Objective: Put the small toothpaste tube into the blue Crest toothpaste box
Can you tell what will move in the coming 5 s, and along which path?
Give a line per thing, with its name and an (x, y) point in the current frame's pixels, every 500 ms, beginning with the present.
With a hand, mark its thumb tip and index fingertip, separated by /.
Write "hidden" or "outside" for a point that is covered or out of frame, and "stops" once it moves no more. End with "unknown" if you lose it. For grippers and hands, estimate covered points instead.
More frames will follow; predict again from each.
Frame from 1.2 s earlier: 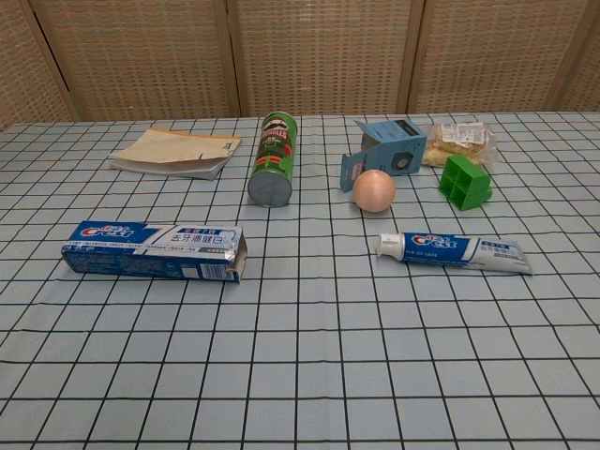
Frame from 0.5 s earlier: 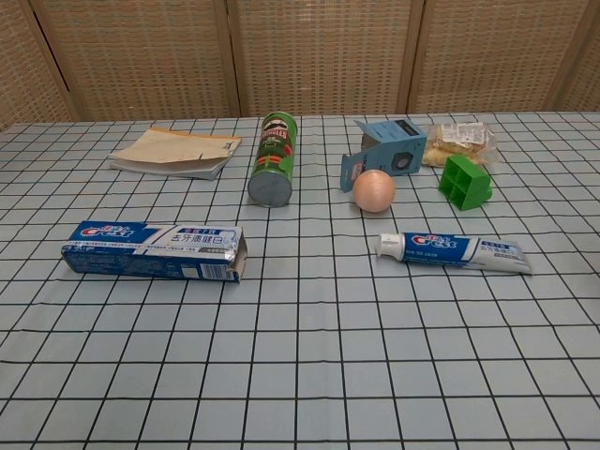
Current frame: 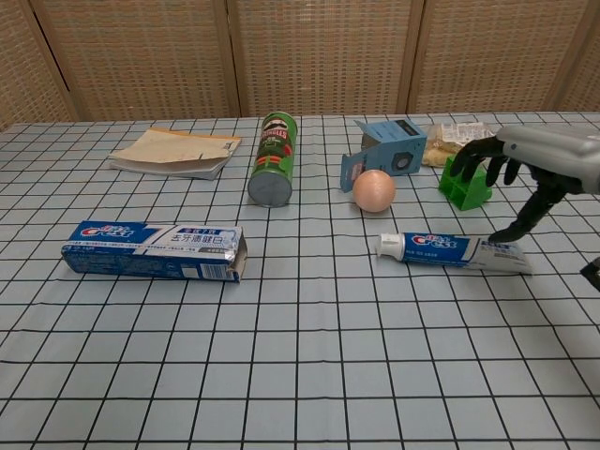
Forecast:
blue Crest toothpaste box: (155, 250) (155, 250) (155, 250) (155, 250) (155, 250) (155, 250) (153, 248) (157, 236) (193, 180) (265, 123) (285, 117)
blue and white toothpaste tube: (454, 252) (454, 252) (454, 252) (461, 247) (489, 224) (514, 213) (524, 207) (533, 190) (542, 122) (533, 12) hidden
left robot hand: outside outside outside outside (0, 178)/(45, 104) (81, 241)/(130, 172) (129, 264)/(161, 210) (154, 256)/(166, 214) (187, 206)/(189, 155) (257, 157)/(252, 98) (278, 149)/(271, 93)
right robot hand: (488, 239)/(451, 174) (450, 265)/(424, 217) (451, 267)/(434, 233) (453, 260)/(443, 226) (478, 237)/(467, 200) (504, 228)/(490, 190) (514, 224)/(499, 186) (524, 209)/(508, 171) (538, 143)/(519, 105) (542, 36)/(520, 0) outside

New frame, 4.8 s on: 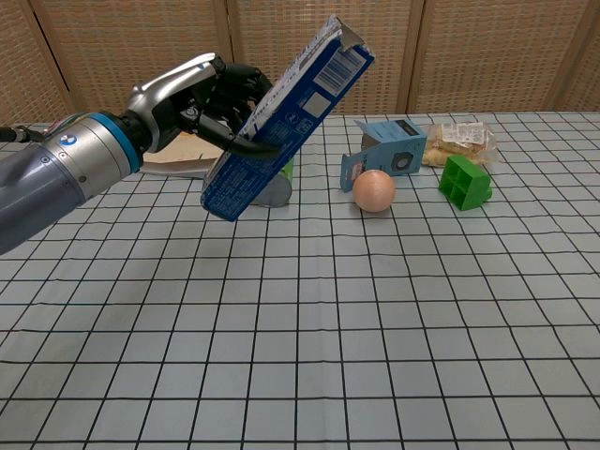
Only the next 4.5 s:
blue Crest toothpaste box: (287, 119) (282, 113) (288, 122) (327, 121) (368, 141) (371, 114) (273, 140) (194, 198) (198, 232) (208, 250)
blue and white toothpaste tube: hidden (448, 0) (438, 10) (413, 12) hidden hidden hidden hidden hidden hidden
left robot hand: (279, 152)/(273, 95) (276, 145)/(267, 90) (280, 155)/(275, 98) (319, 156)/(308, 100) (362, 155)/(350, 112) (361, 132)/(344, 92) (268, 156)/(262, 106) (195, 212)/(197, 166) (199, 239)/(200, 191) (195, 236)/(211, 162)
right robot hand: outside outside (458, 23)/(448, 0) (439, 11)/(429, 0) outside outside outside (589, 153)/(532, 57) (597, 205)/(537, 108) (598, 192)/(557, 98)

